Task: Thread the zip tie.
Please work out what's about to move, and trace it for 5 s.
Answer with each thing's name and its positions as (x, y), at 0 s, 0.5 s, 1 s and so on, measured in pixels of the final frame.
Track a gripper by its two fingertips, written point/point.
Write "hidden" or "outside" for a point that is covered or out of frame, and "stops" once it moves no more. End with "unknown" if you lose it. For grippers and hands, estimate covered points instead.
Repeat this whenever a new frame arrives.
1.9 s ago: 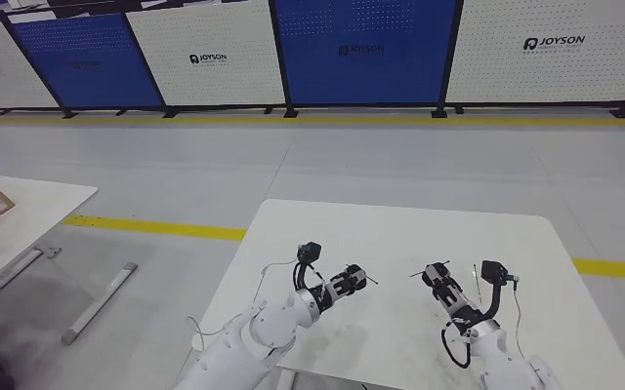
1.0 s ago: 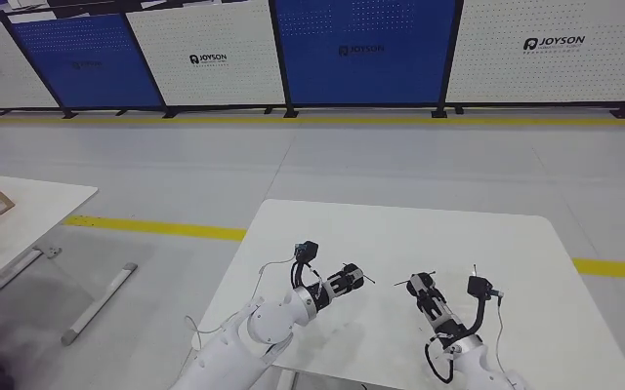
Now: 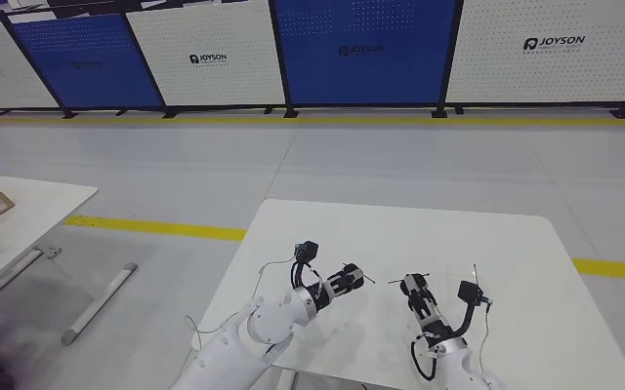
black zip tie: (409, 279) (394, 275) (396, 276) (396, 277) (395, 277) (396, 277) stops
robot's right gripper: (405, 274)/(406, 274) (391, 271)/(391, 271) (394, 273)/(394, 273) stops

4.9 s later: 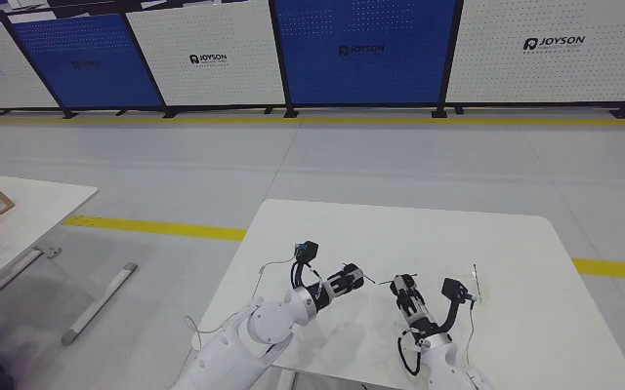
black zip tie: (398, 279) (405, 278) (411, 278) (412, 278) (408, 278) (403, 277) (398, 277) stops
robot's right gripper: (395, 275)/(395, 275) (406, 273)/(407, 273) (411, 273)/(411, 273) (410, 273)/(411, 274) (402, 273)/(403, 273) (397, 273)/(397, 273) stops

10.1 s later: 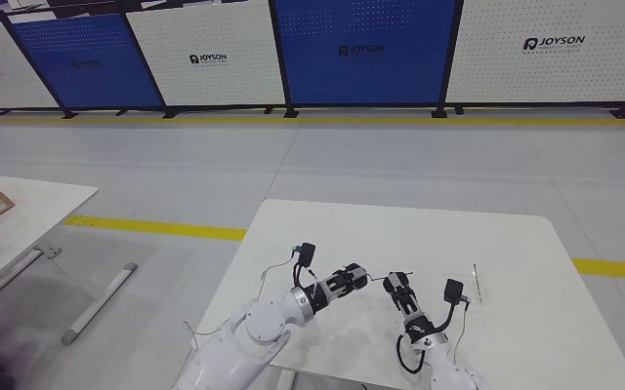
black zip tie: (358, 271) (353, 274) (353, 275) (353, 277) (355, 276) (357, 273) (357, 275) (356, 272) (351, 264) stops
black zip tie: (393, 276) (391, 276) (389, 276) (386, 276) (383, 276) (385, 276) (385, 276) (382, 271) (378, 258) (377, 253) (376, 253)
robot's left gripper: (366, 269)/(366, 268) (365, 275)/(370, 270) (369, 274)/(369, 273) (371, 276)/(371, 276) (370, 276)/(370, 276) (358, 276)/(370, 266) (366, 272)/(366, 272) (366, 272)/(367, 272) (354, 256)/(354, 256) stops
robot's right gripper: (389, 272)/(389, 272) (387, 271)/(387, 271) (387, 272)/(387, 272) (382, 271)/(383, 271) (380, 271)/(380, 271) (382, 271)/(382, 271) (383, 271)/(383, 271) (381, 269)/(382, 271) (402, 266)/(404, 285) (403, 267)/(407, 286) (410, 270)/(419, 286)

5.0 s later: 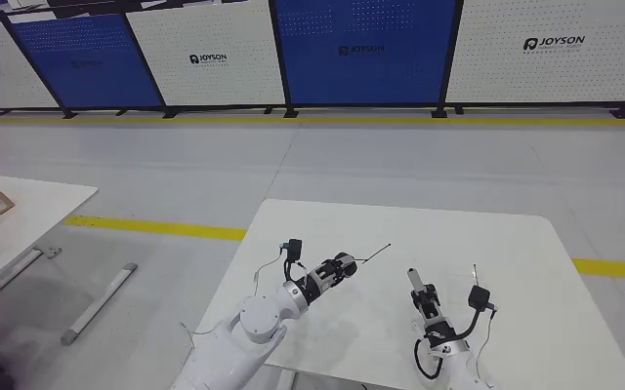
black zip tie: (350, 260) (350, 260) (350, 260) (350, 260) (350, 260) (358, 264) (364, 266) (368, 267) (371, 270) stops
black zip tie: (376, 253) (376, 253) (376, 253) (376, 253) (376, 253) (386, 260) (393, 263) (396, 263) (402, 266) stops
robot's left gripper: (354, 256)/(354, 256) (354, 256)/(354, 256) (354, 256)/(354, 256) (354, 256)/(354, 256) (354, 256)/(354, 256) (362, 257)/(362, 256) (368, 263)/(368, 263) (371, 263)/(372, 263) (377, 266)/(377, 266) stops
robot's right gripper: (410, 270)/(419, 286) (410, 270)/(419, 286) (402, 273)/(419, 285) (391, 272)/(419, 278) (377, 271)/(419, 273) (370, 281)/(412, 279) (367, 283)/(409, 281) (368, 281)/(411, 279) (369, 277)/(394, 275) (372, 276)/(389, 273) (373, 274)/(388, 271)

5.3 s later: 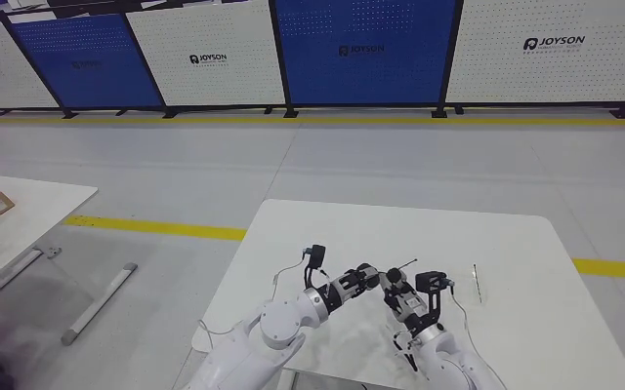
black zip tie: (372, 270) (372, 270) (374, 269) (372, 267) (369, 266) (368, 265) (367, 265) (365, 264) (358, 262) (347, 256) (328, 247)
black zip tie: (401, 267) (395, 266) (394, 267) (387, 270) (380, 273) (377, 274) (378, 275) (375, 274) (368, 270) (355, 263) (335, 251)
robot's left gripper: (377, 268)/(377, 268) (377, 268)/(377, 267) (379, 266)/(379, 266) (380, 266)/(380, 266) (375, 262)/(375, 262) (375, 264)/(375, 264) (378, 267)/(378, 267) (372, 261)/(372, 261) (359, 256)/(359, 255) (357, 254)/(357, 254) (331, 242)/(331, 242)
robot's right gripper: (376, 273)/(388, 271) (383, 271)/(383, 271) (380, 271)/(380, 271) (379, 273)/(379, 273) (379, 274)/(380, 274) (378, 274)/(379, 274) (378, 274)/(378, 274) (376, 273)/(402, 270) (425, 281)/(455, 279) (442, 275)/(466, 277) (534, 267)/(540, 290)

